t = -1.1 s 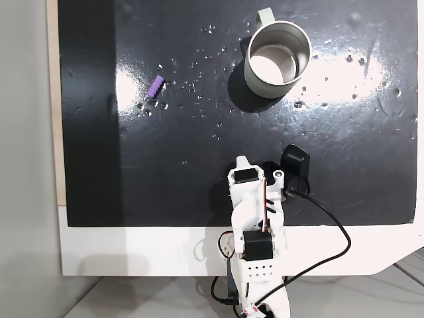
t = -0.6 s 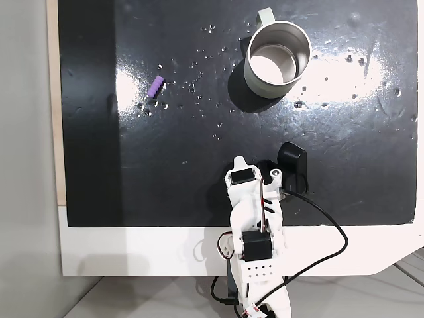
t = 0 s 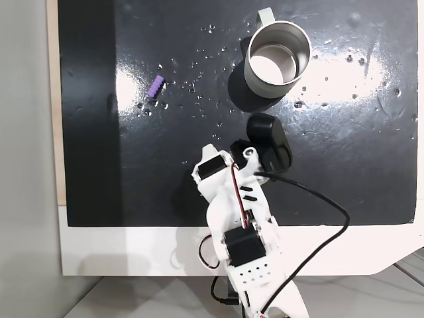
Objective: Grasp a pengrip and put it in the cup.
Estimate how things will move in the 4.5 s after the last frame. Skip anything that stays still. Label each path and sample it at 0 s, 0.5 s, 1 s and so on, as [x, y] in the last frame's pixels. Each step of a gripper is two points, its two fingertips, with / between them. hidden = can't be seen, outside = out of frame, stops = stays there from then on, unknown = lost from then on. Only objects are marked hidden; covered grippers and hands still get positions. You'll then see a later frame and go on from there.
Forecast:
gripper: [216, 145]/[216, 145] [180, 120]/[180, 120] [170, 85]/[161, 78] [171, 79]/[150, 67] [173, 86]/[152, 77] [167, 88]/[154, 84] [164, 84]/[163, 84] [198, 58]/[197, 58] [266, 50]/[265, 50] [295, 32]/[293, 30]

